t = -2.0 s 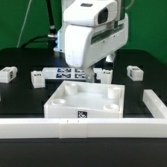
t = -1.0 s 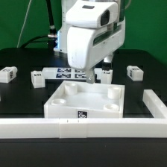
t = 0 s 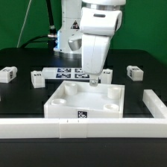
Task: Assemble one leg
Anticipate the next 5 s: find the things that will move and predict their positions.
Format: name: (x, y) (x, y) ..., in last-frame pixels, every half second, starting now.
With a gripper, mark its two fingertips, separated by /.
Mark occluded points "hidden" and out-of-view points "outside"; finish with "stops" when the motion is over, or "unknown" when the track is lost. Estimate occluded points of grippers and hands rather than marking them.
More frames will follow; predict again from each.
white square tabletop: (88, 101) (88, 101) (87, 102) (88, 102) (91, 103) (97, 105) (102, 105) (111, 105) (114, 105) stops
gripper: (94, 83)/(98, 72) (95, 93)/(97, 82) (94, 94)/(97, 85) (95, 90)/(96, 89) (95, 90)/(96, 89) (100, 92)/(100, 91) (101, 92)/(101, 91) (110, 92)/(110, 91) (112, 92)/(112, 90) (113, 97)/(110, 87) (113, 97)/(110, 86)

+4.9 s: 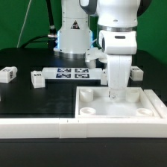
gripper: (113, 97)/(110, 86) (115, 82)/(113, 73) (113, 74)/(113, 67) (106, 72)/(123, 67) (108, 71)/(130, 68) (117, 70)/(138, 67) (117, 69)/(138, 67) (119, 65)/(138, 63) (121, 66)/(140, 65) (127, 70)/(146, 69) (125, 72)/(144, 72)

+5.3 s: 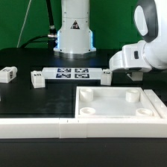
white table leg with tags: (135, 73) (134, 68) (134, 63) (135, 58) (132, 56) (134, 55) (138, 53) (141, 54) (145, 56) (147, 59) (147, 64)
gripper: (128, 72)/(140, 72) (130, 72)/(138, 72) (129, 62)/(138, 62) (130, 56)/(138, 56) (126, 59)/(135, 58) (127, 54)/(136, 53) (130, 53)/(140, 52) (131, 51)/(142, 50) (137, 55)/(148, 54) (140, 58)/(150, 56) (139, 64)/(150, 62)

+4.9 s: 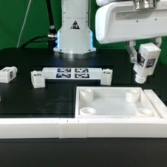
white square tabletop: (114, 105) (114, 105) (114, 105) (114, 105) (113, 105) (111, 105) (108, 105) stops
white table leg with tags: (147, 62) (151, 71) (151, 75) (153, 83) (150, 92) (147, 92) (143, 93) (142, 94) stops
gripper: (139, 61)/(150, 60) (143, 71)/(154, 69) (142, 73)/(154, 72) (145, 82)/(157, 80) (142, 91)/(154, 89) (134, 93)/(146, 91) (127, 93)/(147, 90) (123, 93)/(151, 90) (130, 74)/(158, 71) (132, 80)/(160, 75) (134, 84)/(162, 76)

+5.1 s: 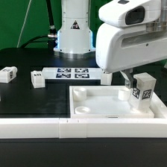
white square tabletop: (107, 104) (108, 105) (111, 104) (115, 104) (116, 104) stops
white table leg with tags: (142, 94) (144, 94) (147, 93) (149, 93) (150, 94) (149, 95) (147, 95) (147, 95) (147, 95) (149, 95) (150, 95)
gripper: (134, 86)/(162, 78) (141, 84)/(155, 80) (141, 83)/(155, 80) (142, 82)/(159, 83) (144, 81)/(158, 84) (150, 80)/(160, 85) (141, 78)/outside (136, 82)/outside (135, 85)/outside (143, 84)/(160, 81) (144, 84)/(159, 82)

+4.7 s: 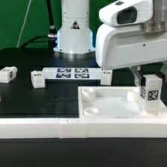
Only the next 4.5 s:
gripper: (144, 84)/(158, 81) (144, 83)/(159, 83) (145, 82)/(158, 85) (146, 82)/(156, 86) (140, 81)/outside (137, 84)/outside (135, 88)/outside (142, 87)/(160, 84) (143, 86)/(158, 86) (142, 86)/(156, 88)

